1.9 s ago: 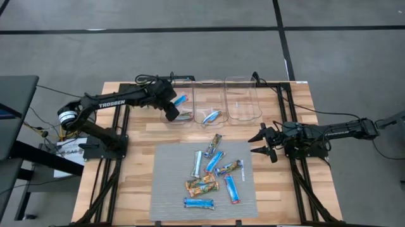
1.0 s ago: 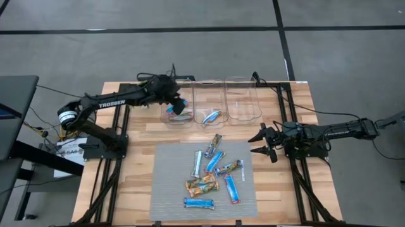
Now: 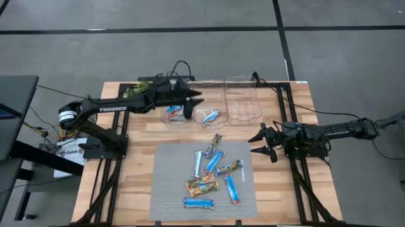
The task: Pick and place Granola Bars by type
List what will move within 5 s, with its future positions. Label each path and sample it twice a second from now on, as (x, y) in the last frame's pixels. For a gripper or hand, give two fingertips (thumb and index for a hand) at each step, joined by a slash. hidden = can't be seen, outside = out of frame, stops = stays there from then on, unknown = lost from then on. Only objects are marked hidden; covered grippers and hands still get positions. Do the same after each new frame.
blue granola bar: (199, 203) (199, 203) (199, 203) (199, 203) (199, 203) (199, 203) (199, 203) (200, 204) (201, 204) (201, 204) (225, 212)
robot's left gripper: (202, 93)/(204, 99) (207, 147)/(206, 154) (198, 179)/(194, 188) (192, 182)/(189, 190) (195, 192)/(192, 200) (197, 203)/(195, 211) (199, 197)/(197, 205) (197, 200)/(195, 208) (198, 199)/(195, 206) (198, 203)/(197, 206) (214, 213)/(212, 217)

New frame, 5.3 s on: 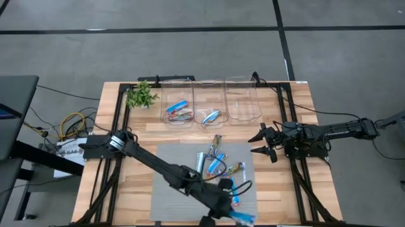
blue granola bar: (240, 217) (253, 202) (263, 135) (252, 92) (250, 96) (247, 101) (246, 105) (244, 109) (242, 113) stops
robot's left gripper: (235, 213)/(233, 217) (248, 197)/(247, 202) (255, 135)/(255, 139) (246, 97)/(247, 100) (245, 99)/(246, 102) (242, 103)/(242, 106) (240, 103)/(241, 108) (242, 101)/(243, 108) (253, 102)/(255, 110) (252, 126)/(252, 134) (245, 155)/(245, 163)

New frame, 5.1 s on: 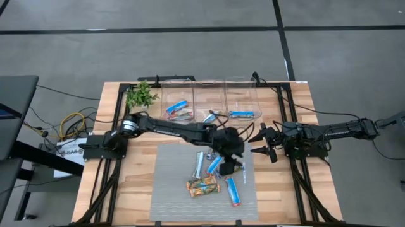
orange granola bar: (201, 182) (201, 182) (201, 182) (201, 182) (202, 182) (204, 181) (204, 181) (217, 180) (230, 180) (244, 172) (248, 142)
robot's left gripper: (242, 158)/(241, 166) (213, 166)/(213, 174) (196, 177)/(196, 185) (193, 177)/(193, 184) (194, 180)/(194, 188) (198, 179)/(198, 186) (197, 181)/(197, 184) (202, 183)/(202, 186) (219, 183)/(219, 186) (240, 174)/(240, 178) (242, 156)/(243, 159)

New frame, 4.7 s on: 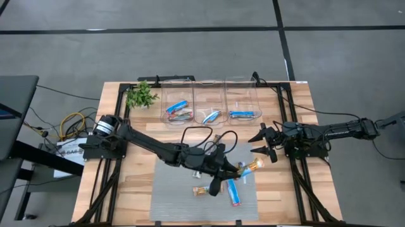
orange granola bar: (250, 168) (246, 125) (237, 108) (224, 107) (212, 107) (208, 111) stops
robot's left gripper: (241, 171)/(241, 174) (243, 136)/(243, 138) (228, 89)/(230, 90) (220, 85)/(222, 86) (208, 109)/(209, 110) (205, 111)/(206, 113) (208, 106)/(212, 111) (230, 95)/(232, 100) (237, 109)/(238, 116) (236, 153)/(235, 161) (218, 174)/(219, 182)

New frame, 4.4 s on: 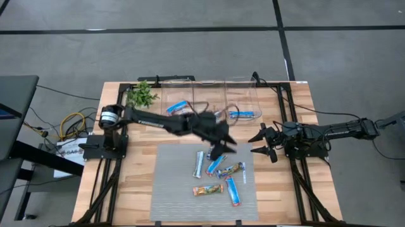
green and orange granola bar: (208, 190) (208, 190) (208, 190) (208, 190) (208, 190) (209, 189) (210, 189) (210, 189) (211, 188) (215, 187) (245, 180)
robot's left gripper: (237, 144)/(236, 152) (222, 172)/(223, 180) (203, 182)/(204, 190) (206, 192)/(206, 200) (211, 193)/(211, 201) (208, 186)/(209, 195) (208, 184)/(208, 192) (209, 186)/(209, 194) (208, 186)/(209, 191) (209, 187)/(209, 190) (240, 181)/(240, 184)

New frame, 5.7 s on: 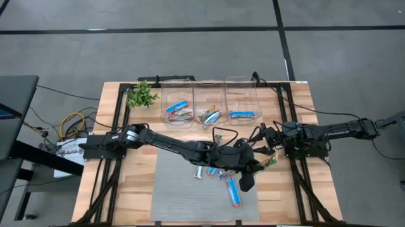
green and orange granola bar: (266, 163) (267, 131) (254, 93) (229, 96) (216, 99) (209, 104) (208, 109) stops
human hand: outside outside outside (228, 226)/(223, 224) (221, 226)/(216, 223) (219, 226)/(214, 223) (222, 226)/(218, 224) outside outside outside outside
robot's left gripper: (263, 164)/(264, 167) (263, 132)/(264, 134) (250, 96)/(251, 97) (227, 98)/(228, 99) (207, 100)/(208, 102) (207, 101)/(208, 104) (217, 98)/(218, 103) (249, 95)/(250, 100) (259, 112)/(257, 118) (260, 155)/(257, 161) (242, 185)/(242, 192)

